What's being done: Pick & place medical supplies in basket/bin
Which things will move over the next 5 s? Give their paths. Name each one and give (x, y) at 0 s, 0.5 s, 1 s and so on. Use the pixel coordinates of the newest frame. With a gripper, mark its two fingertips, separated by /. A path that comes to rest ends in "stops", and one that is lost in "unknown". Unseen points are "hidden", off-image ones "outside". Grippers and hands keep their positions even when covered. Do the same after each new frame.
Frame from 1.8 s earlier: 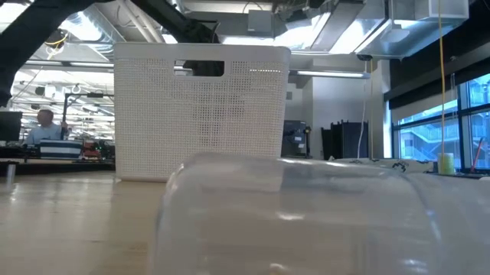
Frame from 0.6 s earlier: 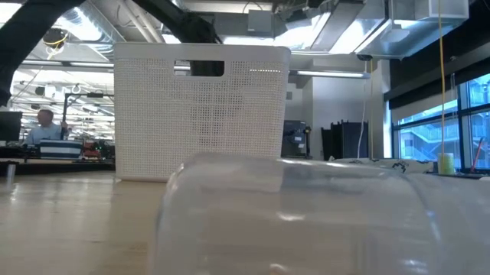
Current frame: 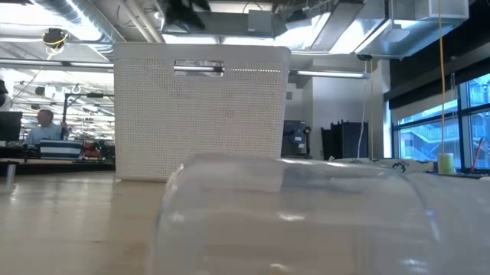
clear plastic bottle: (337, 229) (337, 229) (337, 229) (337, 229) (322, 230) (302, 231) hidden hidden hidden hidden hidden
robot's left gripper: (205, 28)/(209, 12) outside outside outside outside outside outside outside outside outside outside
robot's right gripper: outside outside outside outside/(318, 96) outside/(323, 206) (378, 232)/(327, 214) outside/(265, 4) outside (196, 75)/(202, 80) (193, 149)/(199, 151) (192, 150)/(200, 152)

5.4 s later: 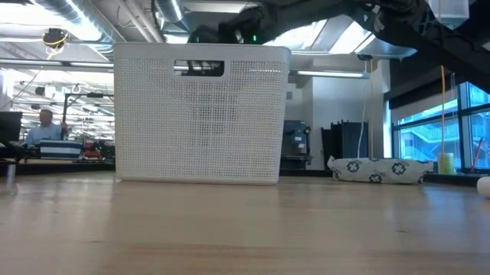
robot's left gripper: outside outside outside outside outside outside outside (210, 38)/(210, 36) (236, 106)/(236, 105) (243, 137)/(242, 136) (243, 146)/(242, 147)
robot's right gripper: (192, 133)/(204, 138) (193, 43)/(206, 61) outside outside outside outside outside outside/(487, 7) (480, 66)/outside outside outside

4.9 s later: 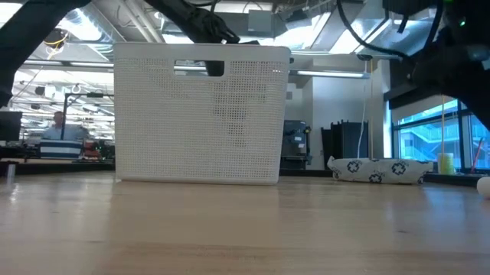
small white bottle: (485, 187) (485, 187) (429, 137) hidden hidden hidden hidden hidden hidden hidden hidden
robot's left gripper: (242, 147)/(242, 148) (249, 118)/(248, 119) (221, 21)/(223, 18) outside (180, 9)/(181, 4) (175, 15)/(177, 12) (174, 16)/(176, 13) (171, 18)/(173, 15) outside outside outside
robot's right gripper: outside outside outside (304, 15)/(306, 18) (236, 33)/(238, 35) (230, 109)/(231, 110) (241, 126)/(242, 128) (242, 121)/(247, 128) (222, 16)/(229, 34) outside outside

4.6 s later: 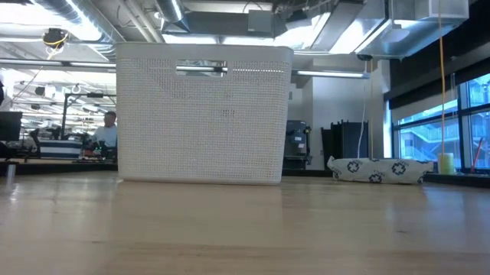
robot's left gripper: outside outside (206, 52)/(201, 35) (194, 90)/(190, 79) (179, 97)/(174, 88) (147, 33)/(141, 20) outside outside outside stops
robot's right gripper: outside outside outside outside outside outside/(475, 187) outside outside/(207, 3) (204, 107)/(209, 112) (226, 143)/(230, 147) (222, 140)/(230, 147)

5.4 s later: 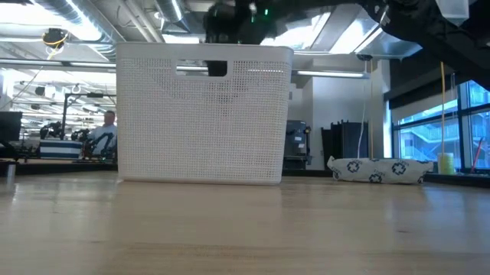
white Vakly packet with blue logos: (380, 170) (380, 170) (380, 170) (380, 170) (380, 170) (380, 170) (381, 170) (388, 169) (399, 171) (353, 167) (299, 171)
robot's left gripper: outside outside outside outside outside outside outside outside outside outside (183, 61)/(177, 55)
robot's right gripper: (205, 96)/(215, 106) (197, 14)/(206, 34) outside outside (343, 26)/(343, 26) (348, 120)/(348, 120) (377, 160)/(377, 160) (373, 165)/(373, 165) (371, 163)/(371, 163) (333, 171)/(333, 171) (275, 153)/(275, 153)

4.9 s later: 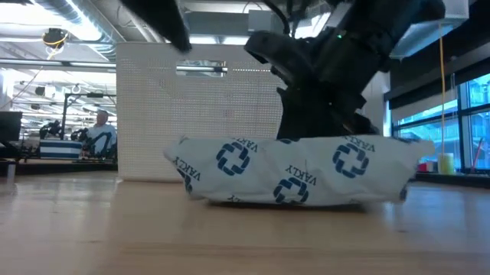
white Vakly packet with blue logos: (299, 170) (301, 175) (301, 176) (301, 176) (296, 175) (291, 175) (246, 154) (241, 170) (240, 176) stops
robot's left gripper: (185, 49)/(180, 41) (182, 106)/(179, 107) (202, 95)/(202, 95) (262, 105)/(262, 105) (259, 149)/(259, 149) (250, 180)/(250, 180) (255, 169)/(255, 169) (257, 94)/(257, 93) (183, 122)/(183, 122) (172, 120)/(172, 120) (180, 123)/(180, 123)
robot's right gripper: (273, 156)/(273, 156) (305, 116)/(306, 117) (371, 51)/(380, 57) outside outside/(434, 6) (442, 215)/(419, 177) (359, 195)/(365, 164) (436, 185)/(421, 159) (460, 21)/outside outside/(470, 75) (325, 49)/(364, 126)

